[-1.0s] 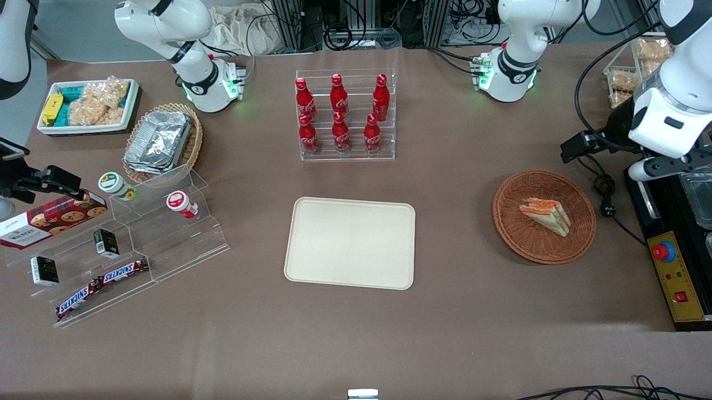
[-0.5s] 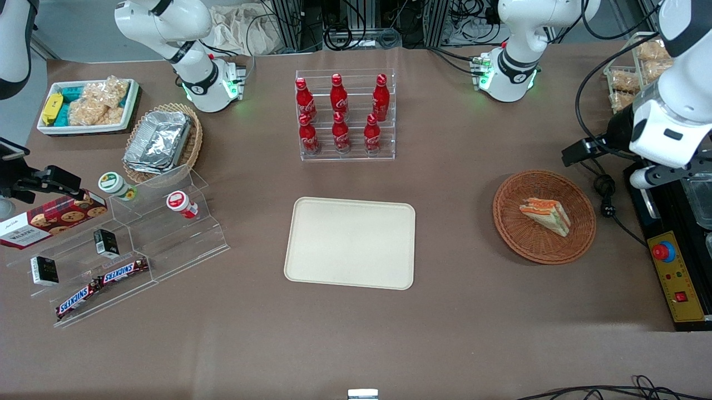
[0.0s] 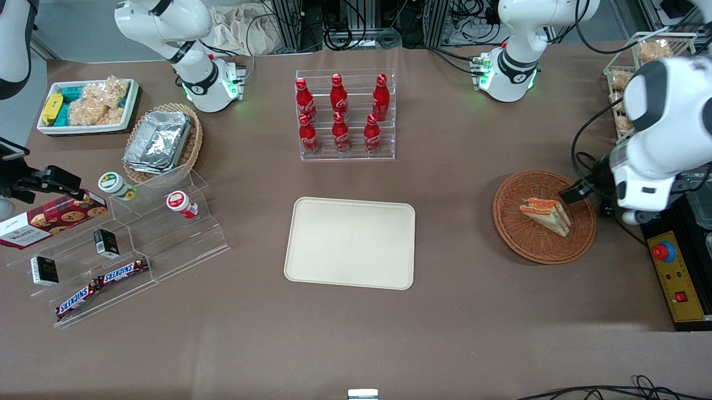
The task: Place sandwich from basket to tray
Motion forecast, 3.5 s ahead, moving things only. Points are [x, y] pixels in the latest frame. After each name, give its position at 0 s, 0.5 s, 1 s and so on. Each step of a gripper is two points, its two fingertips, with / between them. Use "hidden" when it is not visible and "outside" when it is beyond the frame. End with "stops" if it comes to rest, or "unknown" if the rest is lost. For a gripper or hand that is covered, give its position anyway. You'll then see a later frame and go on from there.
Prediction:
triangular sandwich: [546, 214] [546, 214] [546, 214] [545, 215] [506, 223] [422, 240] [400, 252] [398, 252]
gripper: [567, 200]/[595, 179] [546, 213]/[565, 191] [542, 228]/[554, 212] [557, 220]/[564, 213] [490, 216]/[497, 214] [413, 235]/[420, 234] [392, 249]/[403, 250] [408, 260]/[440, 258]

